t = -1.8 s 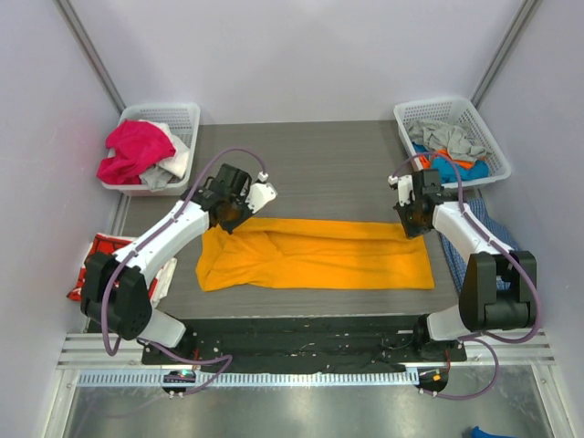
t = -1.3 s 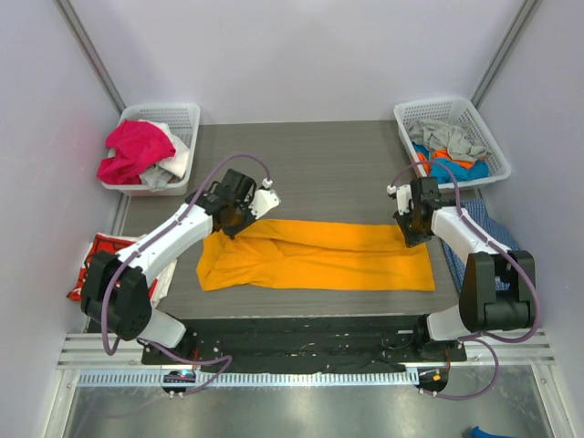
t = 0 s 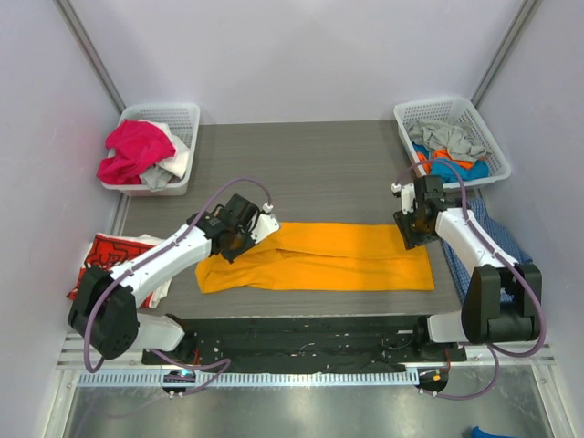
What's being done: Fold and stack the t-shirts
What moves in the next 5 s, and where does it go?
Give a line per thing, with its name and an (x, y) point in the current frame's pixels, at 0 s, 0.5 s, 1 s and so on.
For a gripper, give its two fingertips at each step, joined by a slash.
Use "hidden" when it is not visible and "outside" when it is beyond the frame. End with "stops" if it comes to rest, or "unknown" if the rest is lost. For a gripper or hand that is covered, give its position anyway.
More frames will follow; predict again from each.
robot's left gripper: (233, 250)/(233, 251) (234, 252)/(235, 253) (236, 259)/(237, 260) (234, 267)/(234, 268) (241, 248)/(248, 265) (251, 232)/(259, 251) (257, 222)/(264, 240) (254, 228)/(260, 246) (256, 236)/(258, 242) (257, 239)/(259, 244) (257, 248)/(258, 248)
robot's right gripper: (407, 247)/(419, 243) (412, 255)/(422, 250) (414, 254)/(424, 249) (415, 253)/(424, 248) (415, 255)/(424, 250) stops

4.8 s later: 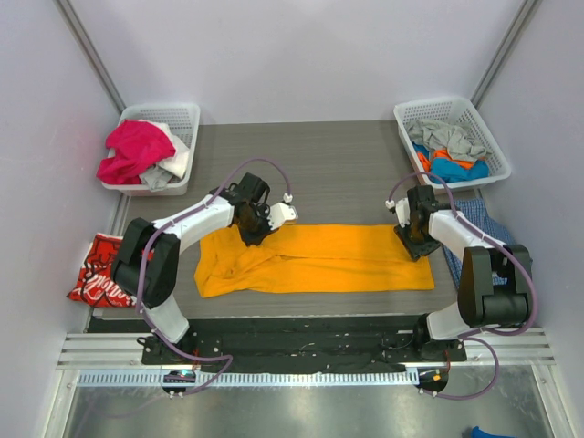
robot's left gripper: (259, 243)/(259, 243) (258, 255)/(258, 256) (260, 270)/(260, 277) (259, 243)/(262, 261) (260, 234)/(263, 249) (261, 244)/(261, 246) (258, 250)/(259, 253) (267, 271)/(267, 274) (261, 285)/(262, 293) (263, 268)/(265, 283) (245, 271)/(247, 289)

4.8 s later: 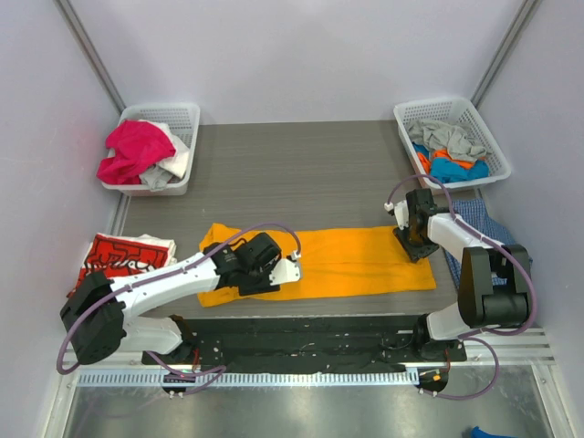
robot's left gripper: (252, 269)/(254, 286) (243, 272)/(246, 291) (242, 280)/(243, 290) (239, 290)/(239, 290) (228, 290)/(228, 290) (236, 282)/(236, 292) (244, 279)/(244, 290) (245, 277)/(246, 290) (246, 259)/(249, 278) (234, 253)/(238, 271) (235, 256)/(239, 274)
robot's right gripper: (414, 261)/(423, 256) (414, 261)/(423, 256) (414, 261)/(423, 256) (414, 261)/(423, 256) (414, 261)/(423, 256) (414, 261)/(423, 256) (414, 261)/(423, 256) (414, 261)/(423, 256) (411, 259)/(421, 253) (394, 258)/(406, 249) (395, 254)/(407, 244)

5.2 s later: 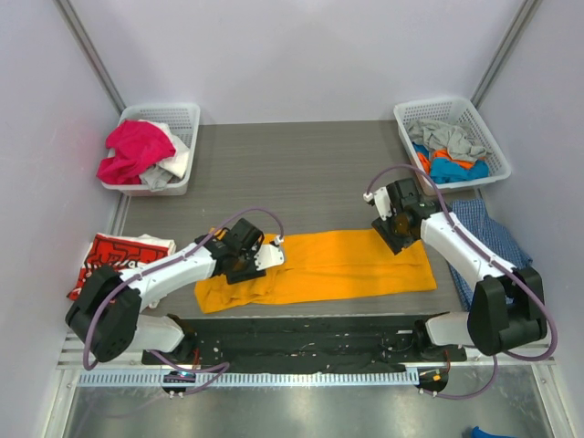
orange t-shirt: (314, 267) (314, 267) (314, 267) (314, 267) (314, 267) (314, 266) (318, 258) (322, 249) (326, 236) (316, 228) (306, 222)
robot's left gripper: (235, 257)/(239, 275) (235, 257)/(239, 275) (235, 258)/(239, 275) (235, 257)/(239, 274) (240, 248)/(245, 266) (250, 252)/(254, 270) (251, 250)/(256, 267) (261, 213)/(267, 228) (267, 179)/(274, 193) (274, 155)/(280, 169) (281, 146)/(287, 159)
robot's right gripper: (394, 249)/(407, 240) (393, 254)/(405, 244) (381, 252)/(393, 242) (371, 258)/(382, 247) (370, 257)/(381, 246) (370, 257)/(381, 246) (369, 257)/(379, 246) (369, 258)/(378, 246) (359, 255)/(367, 243) (333, 251)/(340, 239) (312, 255)/(317, 241)

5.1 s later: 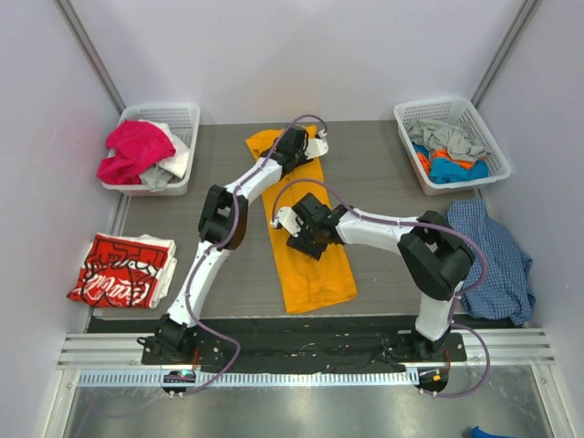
orange t-shirt: (304, 221) (298, 215) (295, 209) (297, 206) (305, 209) stops
robot's left gripper: (283, 145)/(288, 158) (293, 134)/(300, 151) (294, 125)/(301, 144) (287, 116)/(296, 138) (280, 118)/(291, 140) (282, 100)/(295, 122) (252, 126)/(270, 151) (256, 223)/(266, 250) (269, 258)/(277, 286) (277, 270)/(285, 295) (283, 273)/(291, 298)
robot's right gripper: (309, 255)/(315, 242) (296, 253)/(301, 239) (294, 245)/(299, 232) (298, 238)/(303, 226) (309, 238)/(316, 225) (309, 252)/(316, 237) (328, 245)/(341, 222) (356, 268)/(367, 246) (360, 282)/(367, 261) (355, 289)/(360, 268) (354, 289)/(357, 270)

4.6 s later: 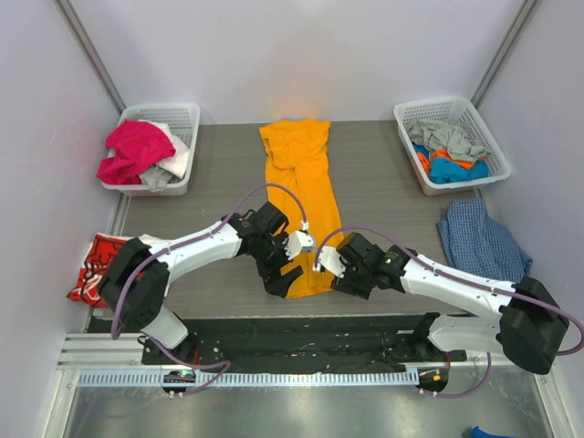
robot's left gripper: (278, 271)/(286, 295) (283, 273)/(291, 297) (281, 274)/(290, 297) (280, 275)/(288, 297) (285, 273)/(294, 295) (288, 283)/(290, 288) (290, 285)/(290, 285) (287, 284)/(287, 284) (286, 283)/(287, 283) (284, 281)/(285, 282) (289, 265)/(289, 266)
robot's right gripper: (355, 289)/(359, 268) (354, 289)/(357, 270) (358, 291)/(360, 273) (360, 288)/(363, 270) (357, 290)/(360, 272) (356, 290)/(359, 272) (356, 289)/(358, 271) (353, 289)/(354, 271) (349, 285)/(349, 272) (348, 277)/(348, 277) (349, 269)/(349, 269)

